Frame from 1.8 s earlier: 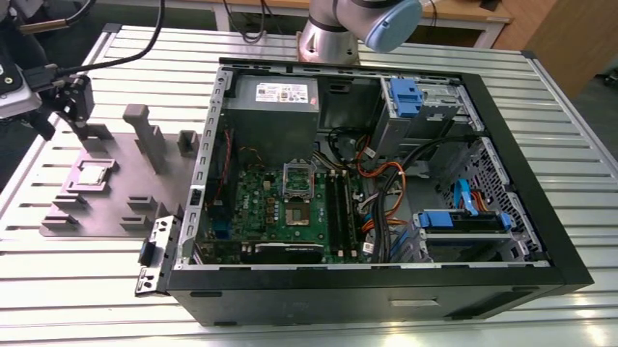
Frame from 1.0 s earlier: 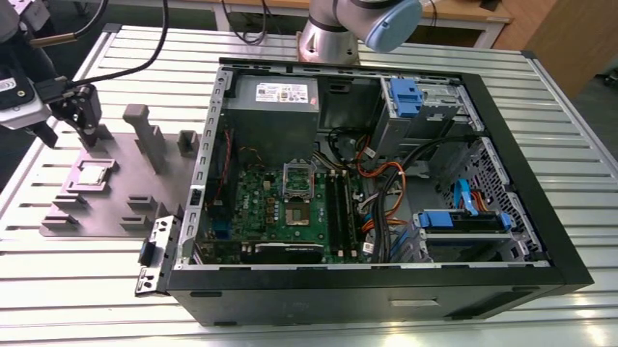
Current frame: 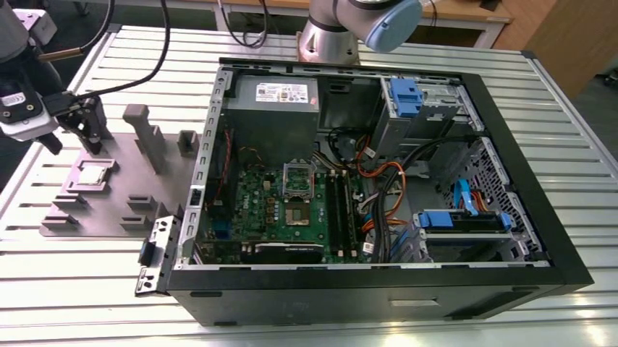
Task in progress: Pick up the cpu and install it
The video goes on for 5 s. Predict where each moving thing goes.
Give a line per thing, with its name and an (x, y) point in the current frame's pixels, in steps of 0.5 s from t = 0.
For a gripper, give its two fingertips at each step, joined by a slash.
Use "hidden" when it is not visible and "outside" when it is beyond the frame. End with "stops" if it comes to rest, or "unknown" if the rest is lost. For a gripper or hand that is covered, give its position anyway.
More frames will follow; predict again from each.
gripper: (101, 158)/(66, 159) (105, 161)/(66, 163) (106, 166)/(68, 168) (107, 167)/(69, 168) (109, 171)/(72, 172) (111, 174)/(74, 175) (113, 177)/(77, 178) (115, 180)/(79, 181) stops

